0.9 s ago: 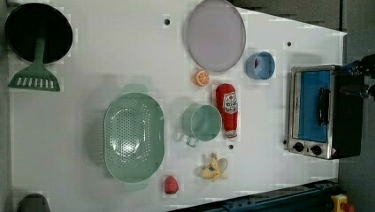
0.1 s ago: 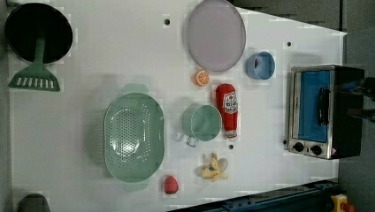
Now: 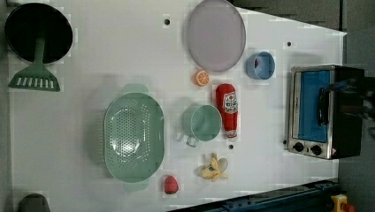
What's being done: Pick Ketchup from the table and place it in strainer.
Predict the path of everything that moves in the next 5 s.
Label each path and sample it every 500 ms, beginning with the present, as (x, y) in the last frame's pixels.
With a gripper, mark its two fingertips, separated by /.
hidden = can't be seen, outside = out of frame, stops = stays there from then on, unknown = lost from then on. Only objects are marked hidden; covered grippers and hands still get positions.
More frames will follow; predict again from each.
red ketchup bottle: (228, 110) (228, 110) (228, 110) (228, 110) (227, 108) (241, 105) (271, 100) (260, 106) (209, 117) (164, 127) (141, 132)
robot gripper: (326, 88)/(340, 109) (267, 102)/(270, 106) (241, 105)/(243, 107) (224, 111)/(227, 113) (221, 111)/(225, 113) (234, 110)/(237, 112) (264, 108)/(273, 110) (253, 113)/(263, 117) (199, 125)/(208, 130) (153, 134)/(161, 139) (131, 135)/(137, 137)

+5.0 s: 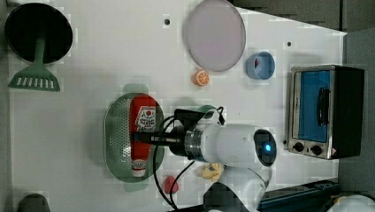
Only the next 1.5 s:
red ketchup bottle: (142, 132) (132, 135) stops
robot gripper: (131, 135)/(137, 138) (134, 126)/(143, 129) (197, 100)/(205, 103) (293, 92)/(304, 114)

